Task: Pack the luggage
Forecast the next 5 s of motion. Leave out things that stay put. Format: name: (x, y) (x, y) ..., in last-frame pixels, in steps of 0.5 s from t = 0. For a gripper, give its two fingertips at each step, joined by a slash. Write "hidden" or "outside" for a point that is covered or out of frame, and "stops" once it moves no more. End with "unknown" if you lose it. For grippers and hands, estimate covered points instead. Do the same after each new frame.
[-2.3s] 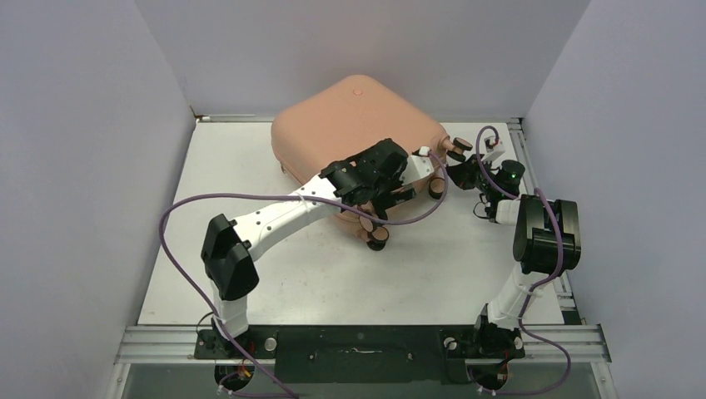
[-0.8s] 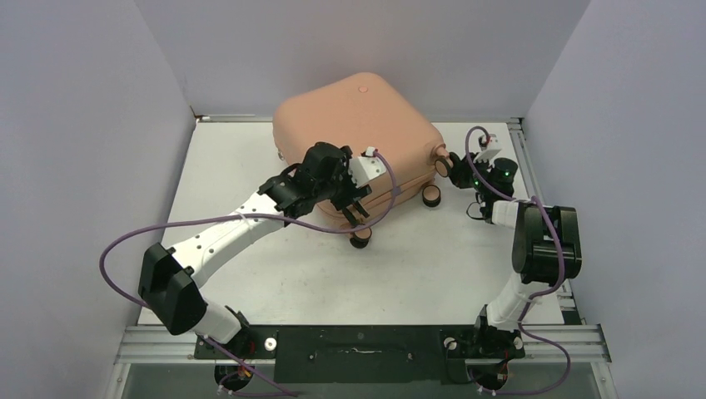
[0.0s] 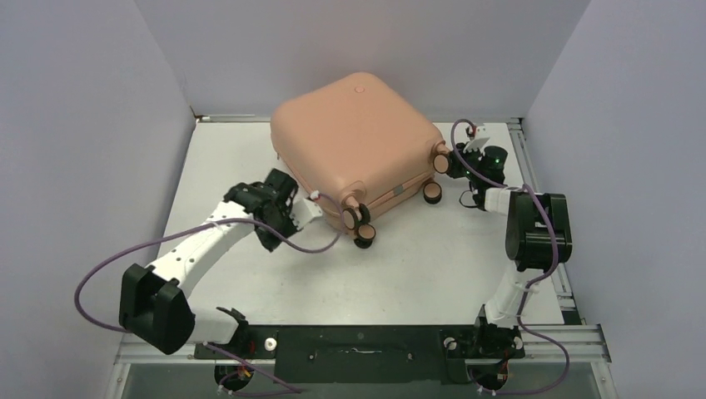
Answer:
pink hard-shell suitcase: (357, 151) (337, 156) (320, 156) (317, 157) (317, 157) (316, 156) (315, 155) (314, 155) (303, 167) stops
robot's left gripper: (274, 247)/(274, 247) (246, 206)/(248, 207) (230, 198)/(254, 208) (251, 196)/(279, 202) (254, 198)/(276, 202) (257, 201)/(272, 203) (255, 200)/(270, 202) (252, 201)/(267, 205) (223, 206)/(237, 214) stops
robot's right gripper: (440, 157)/(441, 157) (399, 187)/(400, 187) (393, 191)/(393, 191) (393, 191)/(393, 191) (393, 191)/(393, 191) (393, 191)/(393, 191) (394, 183)/(394, 183) (393, 173)/(394, 173) (381, 206)/(381, 205) (387, 170)/(387, 170) (386, 134)/(386, 134)

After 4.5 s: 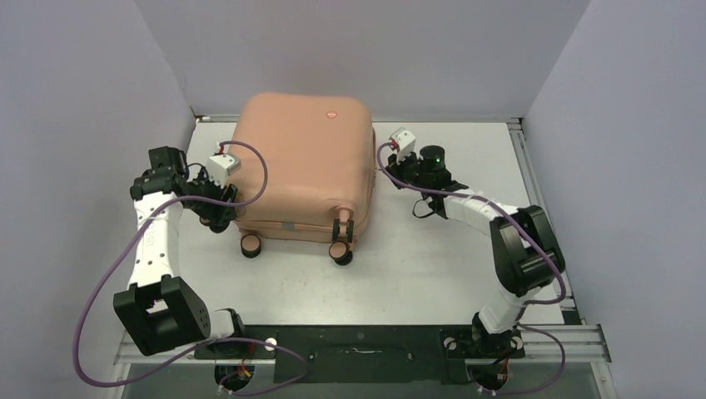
pink hard-shell suitcase: (299, 169) (299, 169) (299, 169) (299, 169) (299, 169) (316, 173) (335, 182) (353, 192) (371, 202) stops
robot's left gripper: (221, 208)/(233, 217) (220, 208)/(232, 217) (209, 204)/(231, 221) (171, 146)/(207, 151) (194, 135)/(224, 135) (229, 127)/(255, 131) (303, 128)/(324, 140) (245, 122)/(271, 135) (259, 188)/(279, 212) (268, 197)/(279, 211) (269, 199)/(278, 208)
robot's right gripper: (387, 168)/(387, 168) (386, 133)/(386, 132) (386, 138)/(391, 135) (394, 146)/(417, 135) (395, 149)/(418, 138) (434, 143)/(456, 135) (464, 163)/(490, 151) (459, 166)/(485, 147) (457, 163)/(485, 145) (465, 198)/(492, 175) (456, 237)/(475, 213)

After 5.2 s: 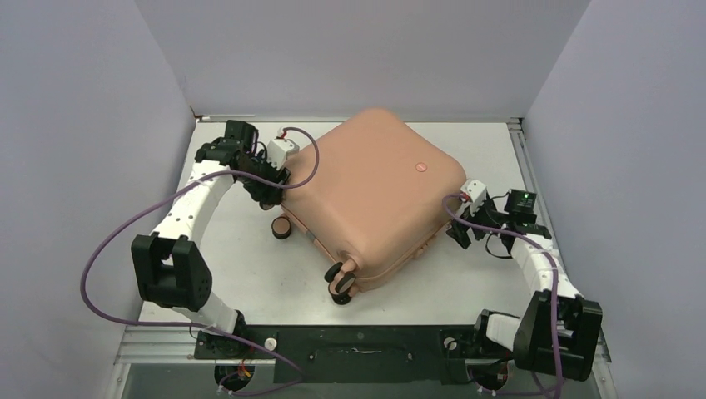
pink hard-shell suitcase: (371, 199) (371, 199) (371, 198) (371, 198) (371, 198) (371, 198) (370, 198) (368, 197) (362, 189) (357, 185) (352, 182)
robot's left gripper: (268, 192)/(278, 200) (269, 191)/(278, 199) (268, 191)/(278, 199) (268, 190)/(277, 199) (267, 190)/(277, 199) (268, 190)/(277, 199) (267, 191)/(276, 200) (265, 191)/(275, 200) (263, 192)/(273, 201) (250, 171)/(260, 179) (220, 156)/(248, 169)
robot's right gripper: (449, 229)/(465, 210) (449, 219)/(453, 215) (453, 219)/(453, 219) (466, 211)/(467, 210) (450, 234)/(457, 220) (448, 221)/(457, 211) (448, 215)/(449, 215) (463, 200)/(463, 200) (457, 173)/(457, 173) (452, 194)/(452, 194) (446, 201)/(446, 201)

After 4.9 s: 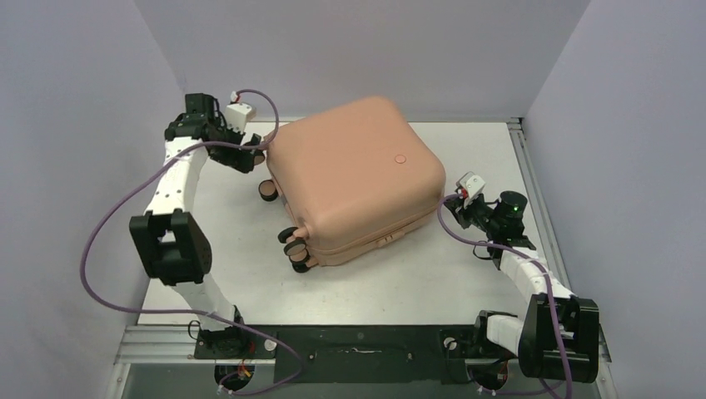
pink hard-shell suitcase: (352, 182) (352, 182) (352, 182) (352, 182) (352, 182) (350, 182) (346, 182) (342, 182) (339, 181) (329, 176) (315, 177)
robot's left gripper: (226, 155)/(252, 167) (281, 182)/(298, 214) (298, 225)/(309, 254) (289, 234)/(298, 251) (290, 237)/(297, 251) (289, 236)/(295, 250) (275, 232)/(281, 246) (268, 229)/(274, 242) (266, 227)/(271, 241) (261, 226)/(267, 239) (246, 225)/(253, 239)
robot's right gripper: (446, 201)/(446, 200) (445, 201)/(445, 201) (446, 201)/(446, 201) (445, 201)/(446, 201) (447, 201)/(448, 201) (445, 201)/(449, 198) (433, 214)/(441, 203) (426, 213)/(427, 212) (434, 204)/(434, 203) (422, 171)/(422, 171) (407, 171)/(408, 171)

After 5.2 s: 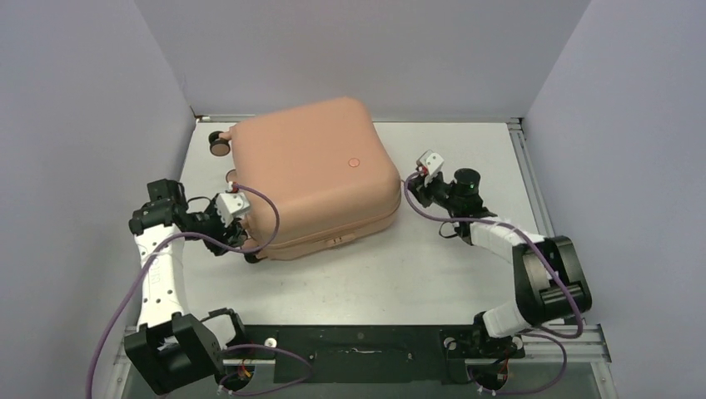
pink hard-shell suitcase: (312, 180) (302, 179) (304, 175) (305, 171) (306, 170) (308, 170) (318, 178) (323, 185) (335, 196) (345, 203) (348, 205)
robot's left gripper: (234, 226)/(241, 239) (207, 217)/(217, 229) (187, 191)/(211, 208) (198, 95)/(232, 106) (202, 61)/(232, 66) (253, 66)/(277, 82) (270, 87)/(285, 101) (277, 90)/(291, 104) (328, 90)/(336, 106) (358, 100)/(363, 116) (346, 87)/(358, 114)
robot's right gripper: (407, 182)/(408, 181) (396, 199)/(396, 199) (396, 188)/(396, 188) (397, 182)/(397, 182) (397, 182)/(397, 182) (400, 181)/(400, 181) (407, 165)/(407, 165) (404, 170)/(405, 170) (419, 193)/(419, 193) (419, 164)/(420, 164) (411, 153)/(411, 153)

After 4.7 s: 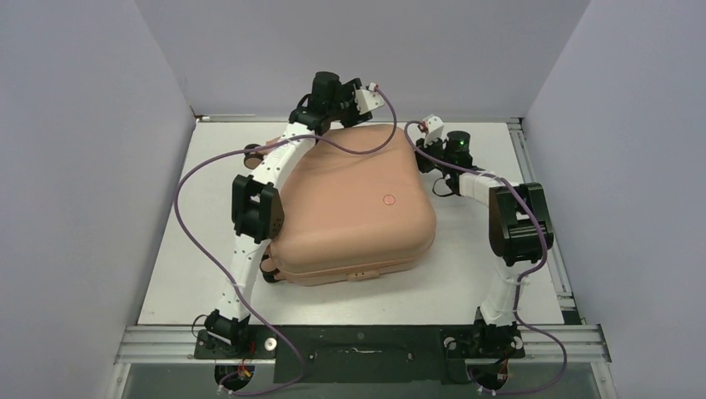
pink hard-shell suitcase: (346, 205) (349, 205) (349, 205) (349, 205) (347, 202) (338, 196) (322, 187) (319, 170) stops
robot's left gripper: (359, 100)/(364, 116) (312, 100)/(329, 128) (248, 216)/(262, 252) (259, 249)/(270, 281) (260, 236)/(272, 261) (254, 224)/(262, 241) (210, 188)/(222, 200) (200, 152)/(211, 158) (201, 110)/(235, 126) (218, 78)/(250, 88) (241, 87)/(266, 98)
robot's right gripper: (413, 155)/(413, 155) (411, 153)/(411, 153) (412, 152)/(412, 152) (416, 154)/(416, 153) (418, 154)/(418, 154) (420, 159)/(421, 158) (415, 176)/(415, 175) (408, 187)/(409, 187) (408, 189)/(408, 189) (409, 190)/(410, 189) (415, 186)/(415, 186)

